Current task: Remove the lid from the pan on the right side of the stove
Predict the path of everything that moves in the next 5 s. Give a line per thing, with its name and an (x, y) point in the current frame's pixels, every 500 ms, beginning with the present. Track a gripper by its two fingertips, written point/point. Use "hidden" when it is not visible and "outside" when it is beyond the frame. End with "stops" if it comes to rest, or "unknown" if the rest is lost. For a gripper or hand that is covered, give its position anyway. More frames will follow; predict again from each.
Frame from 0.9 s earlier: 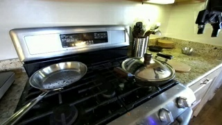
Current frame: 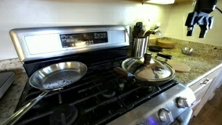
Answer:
metal pan lid: (148, 68) (148, 68) (148, 68) (148, 68) (148, 68) (148, 68) (149, 68) (151, 65) (156, 56) (161, 46) (169, 39)
gripper: (201, 38)/(190, 36) (180, 45)/(171, 46) (164, 49)/(157, 52) (157, 53)/(150, 56) (156, 53)/(149, 57) (152, 56)/(145, 59) (150, 58)/(144, 61) (150, 59)/(146, 60) (151, 52)/(147, 53) (160, 36)/(155, 37) (173, 31)/(168, 31)

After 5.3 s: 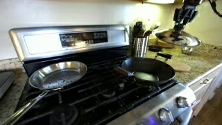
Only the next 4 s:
metal pan lid: (177, 37) (187, 39) (186, 47) (183, 54) (181, 60) (178, 64) (176, 66) stops
gripper: (181, 30)/(175, 30) (191, 32)/(185, 32) (191, 40)/(185, 40) (186, 49)/(180, 49) (184, 54)/(178, 54) (181, 59)/(175, 59) (179, 60)/(172, 60) (184, 53)/(172, 53) (190, 42)/(177, 42)

